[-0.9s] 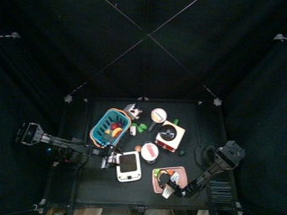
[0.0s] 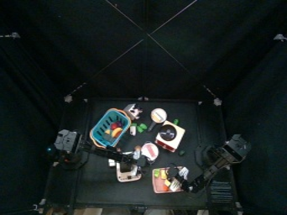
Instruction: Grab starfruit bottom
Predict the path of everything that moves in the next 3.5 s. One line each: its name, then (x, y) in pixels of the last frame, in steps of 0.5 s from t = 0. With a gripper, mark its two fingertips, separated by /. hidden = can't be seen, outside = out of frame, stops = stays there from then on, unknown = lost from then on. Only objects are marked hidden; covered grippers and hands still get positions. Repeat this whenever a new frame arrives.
left gripper: (136, 174)/(139, 156) (146, 180)/(149, 165) (151, 180)/(155, 167) (152, 178)/(155, 168) (154, 177)/(156, 169) stops

